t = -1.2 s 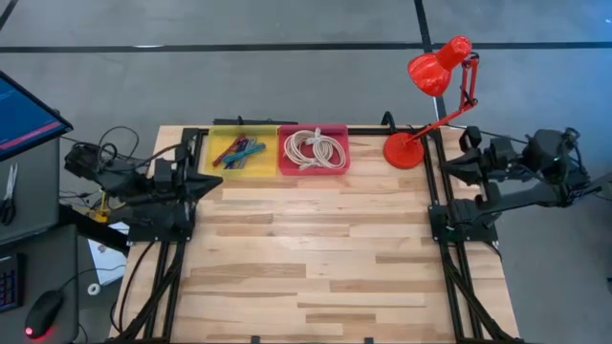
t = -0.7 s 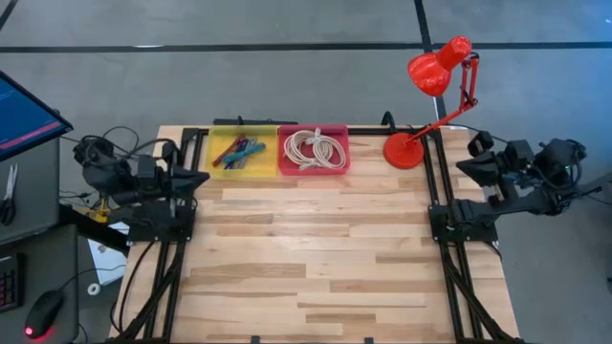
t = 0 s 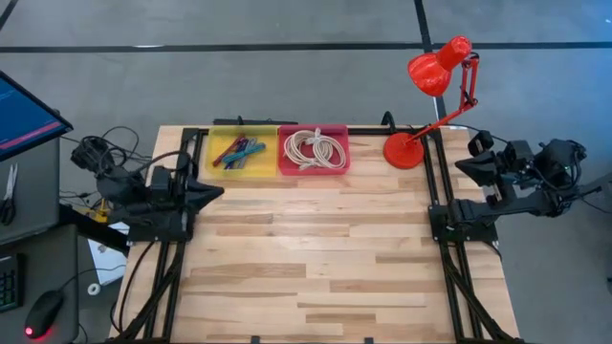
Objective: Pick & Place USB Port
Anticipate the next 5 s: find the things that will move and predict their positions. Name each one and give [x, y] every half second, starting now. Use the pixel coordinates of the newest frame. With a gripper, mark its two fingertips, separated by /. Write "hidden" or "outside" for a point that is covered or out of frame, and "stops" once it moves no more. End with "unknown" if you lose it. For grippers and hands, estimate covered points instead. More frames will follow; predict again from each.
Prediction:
robot's left gripper: [224, 189]/[224, 189] [229, 173]/[229, 173] [200, 153]/[200, 153] [168, 148]/[168, 148] [158, 150]/[158, 151] [176, 158]/[176, 158] [221, 185]/[221, 185] [240, 207]/[240, 207] stops
robot's right gripper: [451, 164]/[451, 164] [451, 165]/[451, 165] [451, 165]/[451, 165] [450, 166]/[450, 166] [450, 166]/[450, 166] [450, 165]/[450, 165] [449, 163]/[449, 163] [449, 163]/[449, 163] [446, 167]/[446, 167] [465, 165]/[465, 165] [433, 177]/[433, 177]

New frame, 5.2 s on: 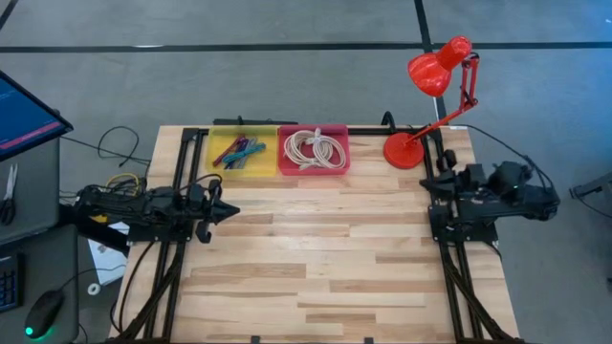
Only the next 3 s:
robot's right gripper: [421, 181]/[421, 181] [396, 193]/[396, 193] [390, 198]/[390, 198] [385, 203]/[385, 203] stops

